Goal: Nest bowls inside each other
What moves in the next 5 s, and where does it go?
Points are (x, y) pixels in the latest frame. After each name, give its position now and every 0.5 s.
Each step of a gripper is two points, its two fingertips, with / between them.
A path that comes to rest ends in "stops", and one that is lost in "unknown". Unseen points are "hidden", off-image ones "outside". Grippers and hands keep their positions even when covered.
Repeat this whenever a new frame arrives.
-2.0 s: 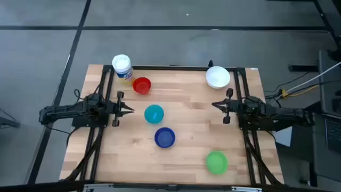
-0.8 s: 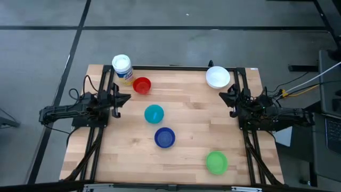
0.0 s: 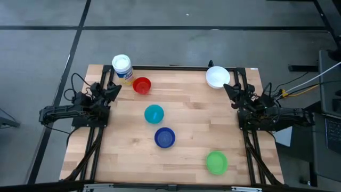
robot's left gripper: (122, 86)/(122, 87) (120, 88)/(120, 88) (132, 82)/(132, 84) (139, 84)/(141, 88) (144, 79)/(146, 83) (148, 79)/(150, 83) stops
robot's right gripper: (224, 85)/(224, 85) (224, 85)/(224, 85) (218, 79)/(219, 79) (201, 87)/(201, 86) (211, 129)/(211, 128) (216, 153)/(217, 151) (216, 157)/(218, 155) (210, 152)/(212, 150) (222, 153)/(223, 150) (220, 152)/(222, 149) (216, 154)/(218, 152)

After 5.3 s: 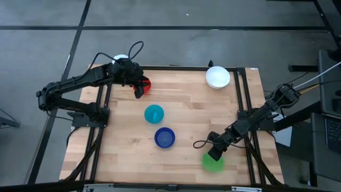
green bowl: (213, 162) (192, 125) (205, 92) (218, 72) (218, 74) (218, 76) stops
robot's left gripper: (149, 80)/(150, 84) (149, 80)/(150, 84) (149, 80)/(151, 84) (150, 79)/(151, 83) (150, 79)/(151, 83) (150, 79)/(151, 83) (149, 80)/(151, 84) (146, 88)/(148, 91) (147, 92)/(149, 95) (146, 91)/(148, 93) (150, 83)/(152, 86)
robot's right gripper: (213, 155)/(213, 155) (195, 121)/(195, 121) (207, 82)/(208, 82) (225, 74)/(225, 74) (225, 73)/(225, 73) (221, 69)/(226, 71) (188, 69)/(191, 69) (168, 60)/(171, 59) (168, 57)/(170, 56) (167, 60)/(169, 59) (166, 59)/(168, 59)

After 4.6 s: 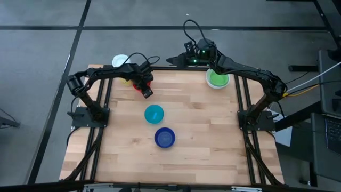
red bowl: (142, 84) (141, 84) (142, 84) (154, 89) (158, 79) (165, 78) (171, 79) (173, 79) stops
robot's left gripper: (147, 90)/(149, 93) (147, 83)/(149, 86) (148, 91)/(149, 93) (158, 94)/(158, 94) (149, 85)/(149, 85) (154, 86)/(154, 86) (162, 88)/(162, 88) (162, 87)/(162, 87) (161, 88)/(161, 88) (160, 89)/(160, 89) (163, 78)/(158, 81)
robot's right gripper: (167, 60)/(169, 60) (166, 58)/(168, 58) (166, 59)/(167, 58) (170, 54)/(170, 54) (181, 56)/(180, 54) (183, 62)/(179, 59) (187, 70)/(182, 68) (191, 74)/(184, 70) (192, 74)/(185, 71) (186, 79)/(185, 79) (184, 83)/(184, 83)

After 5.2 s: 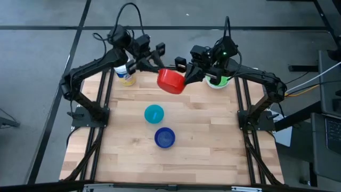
red bowl: (172, 81) (171, 85) (199, 69) (213, 74) (218, 73) (220, 74) (218, 75) stops
robot's left gripper: (164, 68)/(159, 71) (157, 46)/(154, 50) (157, 44)/(153, 47) (159, 47)/(155, 50) (159, 46)/(155, 50) (159, 46)/(155, 49) (159, 46)/(155, 49) (159, 46)/(155, 49) (155, 80)/(154, 82) (143, 100)/(144, 104) (146, 103)/(147, 106)
robot's right gripper: (183, 84)/(183, 84) (175, 86)/(175, 86) (195, 70)/(195, 70) (203, 77)/(203, 77) (211, 73)/(211, 73) (213, 76)/(213, 76) (209, 77)/(212, 76) (202, 70)/(208, 68) (190, 67)/(190, 65) (185, 75)/(185, 73) (184, 78)/(183, 76)

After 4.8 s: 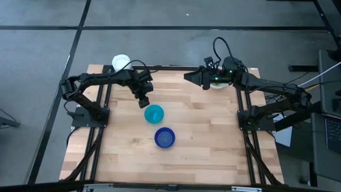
teal bowl: (154, 114) (154, 114) (155, 114) (153, 116) (159, 84) (163, 59) (166, 63) (167, 62) (173, 63) (182, 71) (202, 72)
robot's left gripper: (147, 102)/(148, 105) (147, 104)/(148, 107) (150, 106)/(152, 109) (152, 112)/(152, 112) (157, 75)/(157, 75) (158, 48)/(158, 48) (163, 54)/(163, 54) (164, 53)/(164, 53) (169, 52)/(169, 54) (162, 35)/(164, 42) (154, 34)/(158, 40)
robot's right gripper: (184, 78)/(184, 75) (184, 77)/(183, 75) (184, 78)/(183, 75) (184, 77)/(183, 75) (184, 76)/(184, 74) (183, 68)/(185, 66) (173, 65)/(177, 63) (175, 63)/(179, 60) (180, 59)/(180, 59) (186, 68)/(186, 68) (211, 71)/(211, 71)

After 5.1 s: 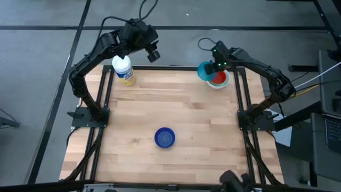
green bowl: (217, 77) (217, 77) (217, 77) (217, 77) (216, 77) (214, 77) (210, 78) (206, 78) stops
teal bowl: (207, 71) (216, 74) (217, 74) (217, 75) (216, 75) (213, 76) (208, 76) (204, 76) stops
white bowl: (218, 77) (218, 77) (218, 77) (218, 77) (217, 77) (214, 77) (210, 78) (206, 78) stops
robot's left gripper: (154, 35)/(158, 41) (155, 36)/(158, 42) (156, 36)/(159, 42) (157, 37)/(160, 43) (157, 38)/(160, 43) (158, 38)/(160, 44) (156, 37)/(159, 42) (157, 39)/(160, 45) stops
robot's right gripper: (214, 70)/(214, 70) (225, 72)/(225, 72) (226, 70)/(226, 70) (224, 71)/(227, 71) (224, 71)/(228, 71) (217, 69)/(219, 69) (223, 67)/(223, 67) (214, 72)/(214, 72) (213, 64)/(214, 64) (212, 70)/(217, 69) (209, 74)/(213, 73)

